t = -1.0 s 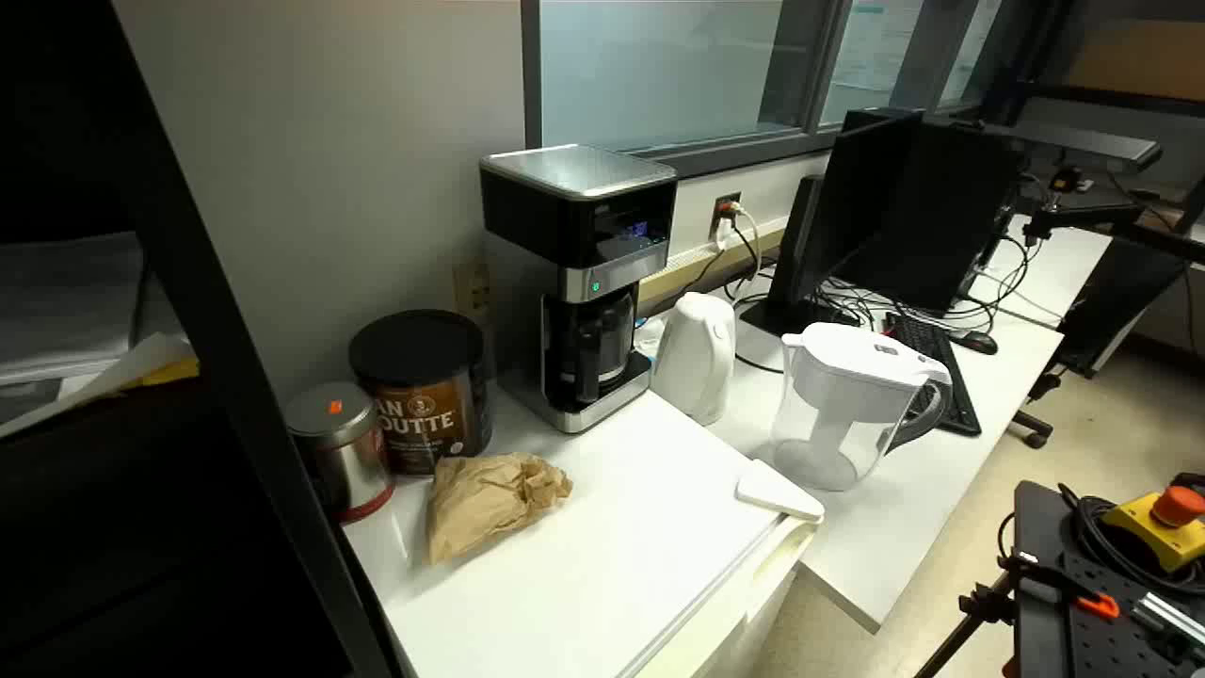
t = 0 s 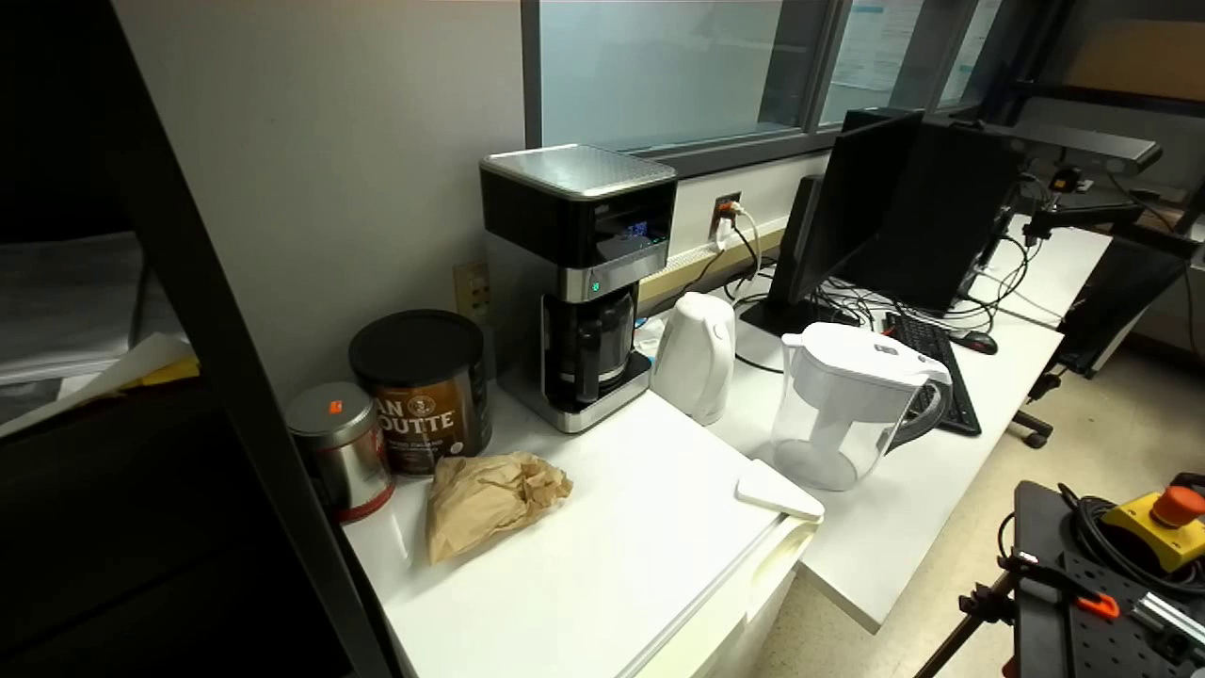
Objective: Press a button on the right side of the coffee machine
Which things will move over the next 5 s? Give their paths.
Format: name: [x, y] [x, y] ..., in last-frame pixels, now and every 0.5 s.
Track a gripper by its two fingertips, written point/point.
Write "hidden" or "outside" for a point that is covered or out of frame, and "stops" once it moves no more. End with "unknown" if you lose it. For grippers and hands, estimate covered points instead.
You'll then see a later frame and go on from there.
black robot gripper: outside [1041, 266]/[1028, 243] [895, 264]/[891, 250] [803, 247]/[800, 241] [753, 239]/[749, 235] [718, 241]/[714, 237] [693, 249]/[689, 245] [677, 249]/[673, 245] stops

